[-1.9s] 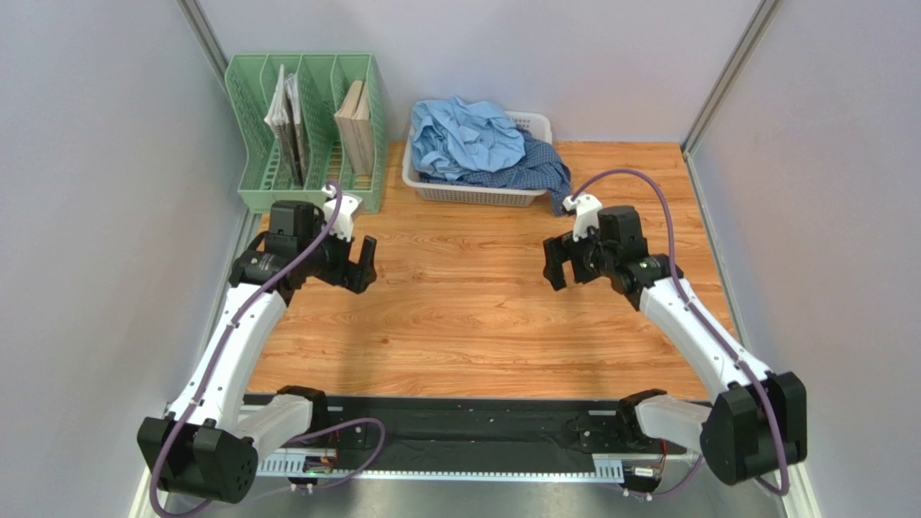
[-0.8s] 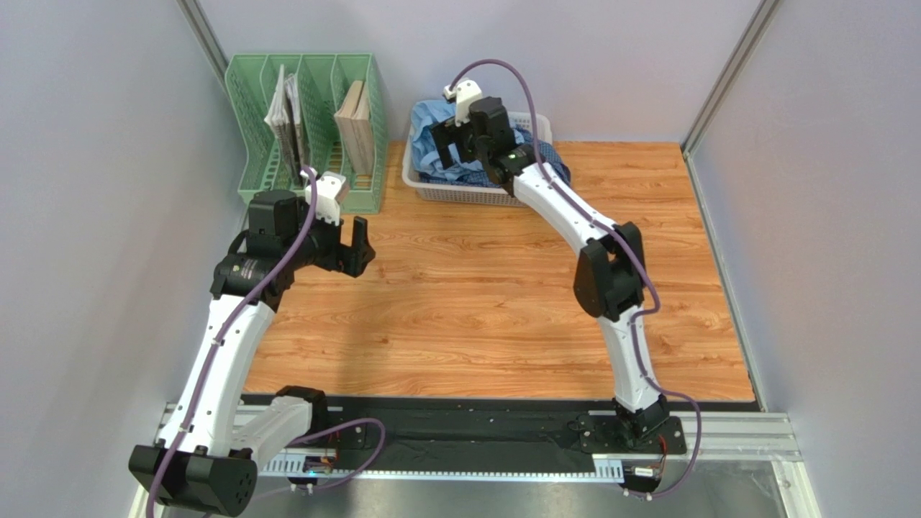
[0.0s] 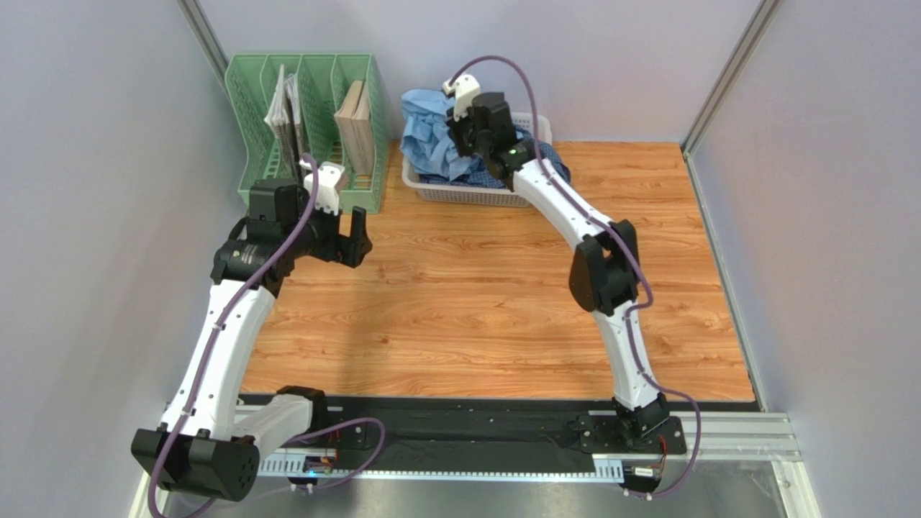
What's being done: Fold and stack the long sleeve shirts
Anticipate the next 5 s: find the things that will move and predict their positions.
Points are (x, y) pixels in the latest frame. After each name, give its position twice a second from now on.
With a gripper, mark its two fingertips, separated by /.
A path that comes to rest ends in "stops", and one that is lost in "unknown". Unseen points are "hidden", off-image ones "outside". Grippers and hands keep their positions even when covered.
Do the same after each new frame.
light blue long sleeve shirt: (455, 137) (463, 90) (493, 228) (505, 286) (509, 286) (551, 273) (573, 280) stops
robot's left gripper: (332, 232)/(370, 244) (326, 208)/(364, 220) (360, 247)/(384, 277) (429, 243)/(442, 270) (445, 227)/(457, 254) (440, 230)/(448, 259) (483, 206)/(494, 235) (502, 244)/(509, 262) (422, 271)/(422, 271) (427, 252)/(441, 275) (471, 221)/(488, 238)
robot's right gripper: (453, 134)/(453, 134) (503, 66)/(511, 61) (580, 272)/(612, 266) (535, 284)/(555, 275) (539, 262)/(539, 262) (596, 228)/(596, 228) (628, 248)/(628, 248) (637, 266)/(637, 266) (633, 265)/(635, 265) (609, 252)/(641, 248) (564, 290)/(566, 289)

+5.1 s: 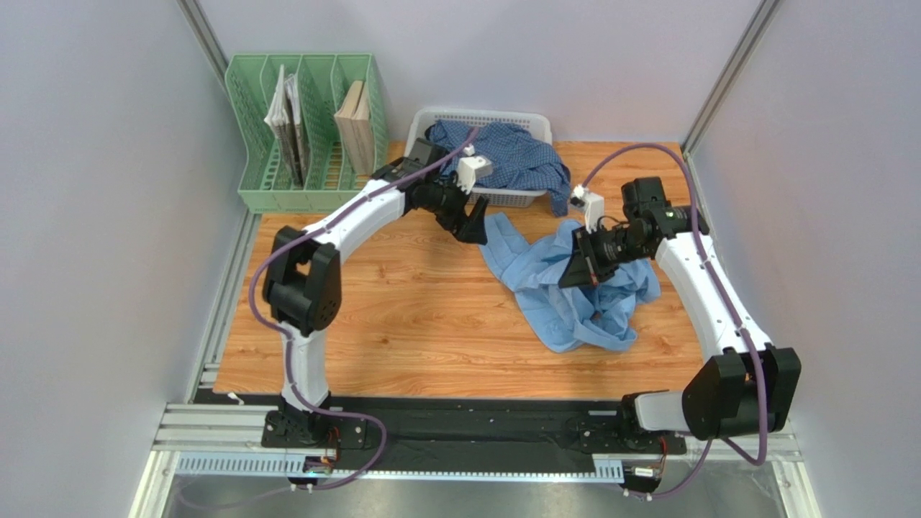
light blue long sleeve shirt: (576, 283) (554, 273) (544, 319) (537, 309) (494, 265) (478, 273) (532, 314) (535, 317) (535, 317) (511, 266) (494, 215)
robot's left gripper: (468, 224)/(486, 241) (418, 203)/(437, 240) (451, 262)/(463, 294) (477, 284)/(477, 284) (428, 211)/(428, 211) (465, 198)/(465, 198) (559, 232)/(569, 261) (460, 258)/(469, 286) (452, 282)/(456, 291) (395, 218)/(395, 218) (397, 288)/(397, 288)
robot's right gripper: (561, 284)/(561, 284) (571, 198)/(571, 198) (592, 234)/(592, 234) (611, 232)/(611, 232) (598, 181)/(601, 181) (599, 208)/(626, 203) (681, 220)/(707, 224) (598, 300)/(621, 287) (588, 326)/(613, 312) (569, 246)/(569, 246) (583, 225)/(596, 210)

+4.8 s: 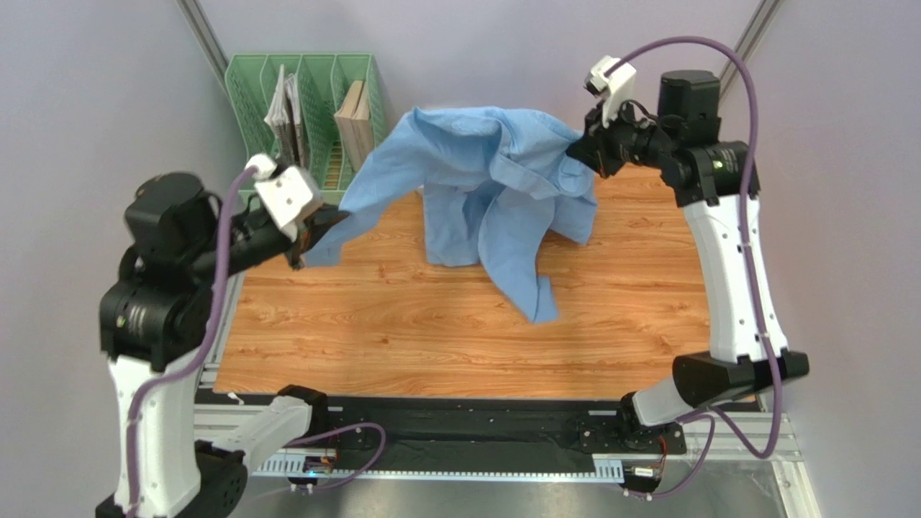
light blue long sleeve shirt: (482, 184) (514, 266) (534, 317) (534, 317) (534, 317) (531, 319) (500, 336) (455, 360) (456, 360) (460, 339) (479, 342)
robot's left gripper: (354, 208)/(354, 208) (459, 325)/(458, 340) (454, 239)/(462, 254) (424, 295)/(424, 295) (407, 282)/(413, 298) (391, 262)/(403, 284) (361, 236)/(377, 251) (401, 249)/(420, 267) (431, 258)/(454, 273) (448, 249)/(448, 249) (369, 313)/(369, 313)
robot's right gripper: (571, 153)/(571, 153) (625, 262)/(652, 256) (598, 256)/(625, 257) (554, 216)/(581, 213) (521, 228)/(546, 221) (541, 207)/(566, 203) (468, 299)/(468, 299) (519, 307)/(535, 280) (511, 258)/(536, 247) (537, 250)/(537, 250) (610, 334)/(610, 333)

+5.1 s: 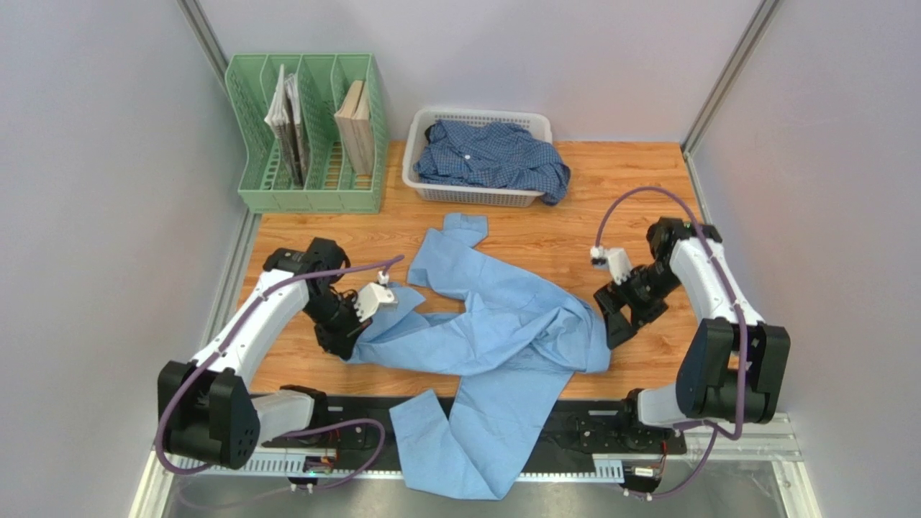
light blue long sleeve shirt: (486, 347) (486, 347) (484, 347) (486, 348) (488, 350) (490, 352) (491, 353) (491, 353) (490, 343) (497, 336) (509, 336)
robot's left gripper: (349, 357)/(349, 357) (347, 345)/(347, 345) (337, 320)/(342, 327) (399, 218)/(417, 238) (449, 240)/(469, 254) (468, 249)/(486, 260) (504, 225)/(523, 245) (495, 238)/(512, 257) (492, 249)/(492, 249) (474, 222)/(474, 222) (390, 284)/(397, 308)
robot's right gripper: (610, 345)/(631, 329) (517, 259)/(537, 241) (503, 267)/(503, 267) (530, 272)/(530, 272) (547, 322)/(547, 322) (548, 327)/(548, 327) (549, 337)/(549, 337) (553, 339)/(553, 339) (554, 336)/(554, 336) (550, 248)/(550, 248) (571, 219)/(571, 219)

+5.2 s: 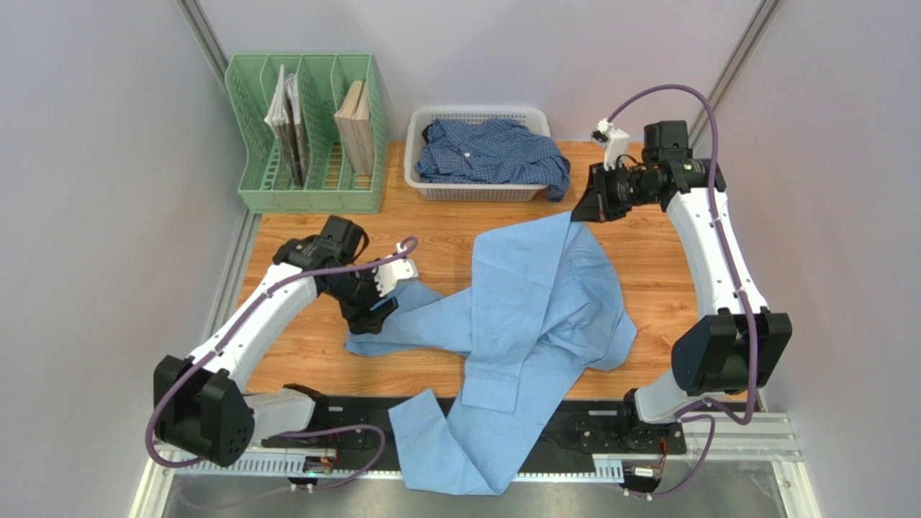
light blue long sleeve shirt: (514, 335) (514, 335) (476, 221) (411, 285) (329, 373) (335, 374) (335, 374) (335, 374) (335, 374) (341, 370) (384, 290)
robot's left gripper: (373, 308)/(380, 332) (370, 314)/(370, 314) (311, 133)/(311, 133) (185, 206)/(185, 206) (299, 207)/(299, 207) (291, 203)/(291, 203) (289, 205)/(289, 205) (289, 206)/(289, 206) (290, 207)/(290, 207) (291, 207)/(291, 207) (291, 183)/(291, 183)
robot's right gripper: (573, 217)/(573, 217) (581, 217)/(581, 217) (650, 98)/(650, 98) (868, 211)/(868, 211) (567, 230)/(589, 211) (446, 377)/(447, 340) (368, 436)/(368, 389) (322, 458)/(325, 408) (310, 459)/(315, 419) (304, 433)/(308, 413) (408, 272)/(408, 272)

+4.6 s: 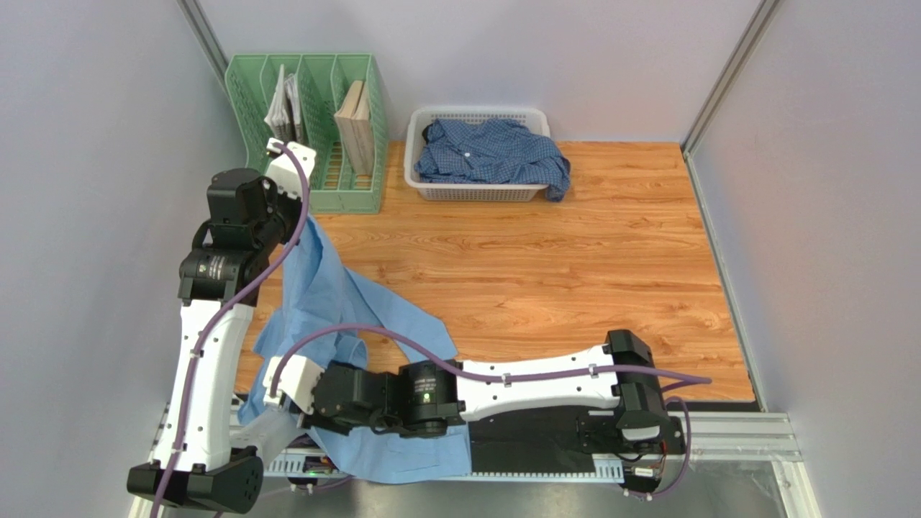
light blue long sleeve shirt: (344, 368) (400, 258) (467, 235) (517, 261) (499, 305) (478, 319) stops
robot's left gripper: (291, 207)/(291, 207) (298, 157)/(298, 157) (354, 142)/(354, 142) (301, 193)/(301, 193) (366, 228)/(366, 228) (352, 229)/(367, 243) (348, 249)/(367, 271) (332, 229)/(348, 248) (346, 215)/(352, 232) stops
robot's right gripper: (309, 404)/(309, 404) (478, 202)/(478, 202) (677, 111)/(677, 111) (776, 138)/(776, 138) (569, 172)/(570, 172) (607, 203)/(642, 190) (630, 253)/(659, 252) (630, 261)/(631, 261) (625, 205)/(644, 209) (631, 279)/(665, 274) (638, 281)/(638, 281)

